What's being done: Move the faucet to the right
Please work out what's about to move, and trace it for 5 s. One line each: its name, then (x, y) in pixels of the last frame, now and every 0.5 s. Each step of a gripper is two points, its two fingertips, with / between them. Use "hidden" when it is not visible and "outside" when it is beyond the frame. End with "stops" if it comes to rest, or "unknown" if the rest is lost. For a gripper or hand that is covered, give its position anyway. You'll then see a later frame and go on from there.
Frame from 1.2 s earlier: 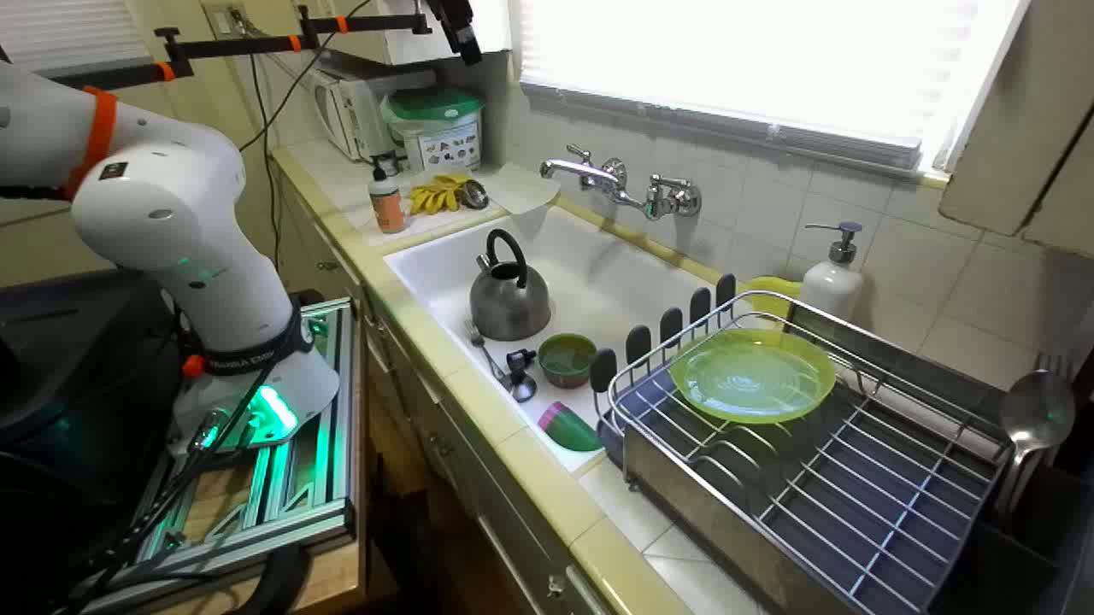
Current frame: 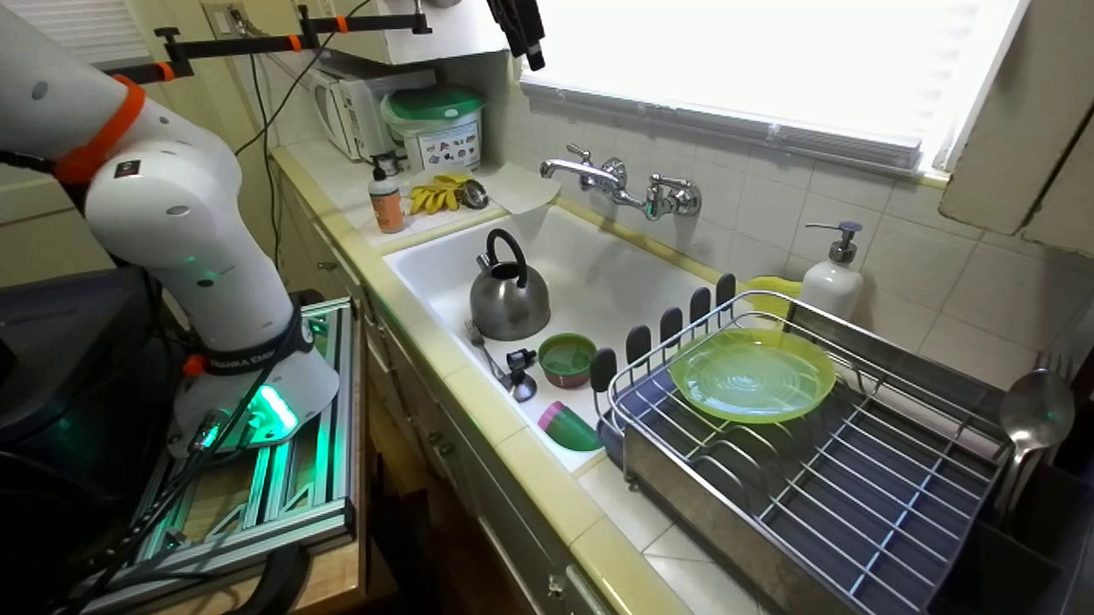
gripper: (539, 70)/(521, 57) (545, 93)/(539, 89) (542, 99)/(542, 99) (555, 121)/(555, 121) (569, 140)/(568, 140) (565, 150)/(564, 149) (566, 162)/(565, 162) (566, 164)/(565, 164) (565, 174)/(564, 174) (571, 182)/(571, 182) (575, 185)/(575, 184)

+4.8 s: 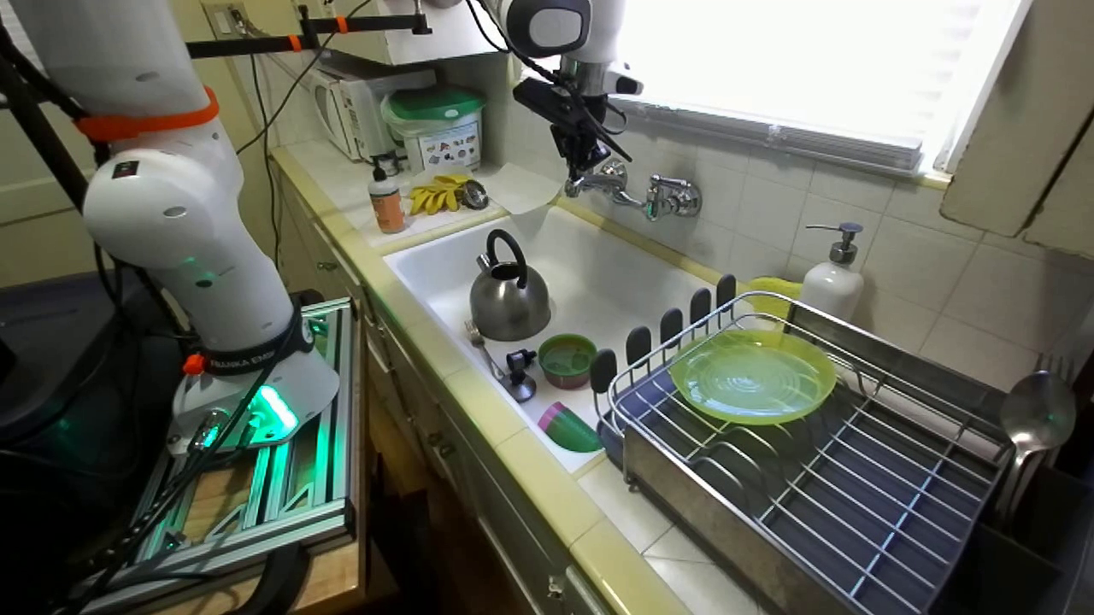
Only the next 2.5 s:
gripper: (575, 184)/(574, 184) (581, 188)/(581, 188) (567, 186)/(566, 186) (511, 152)/(508, 150) (517, 96)/(497, 95) (520, 25)/(493, 34)

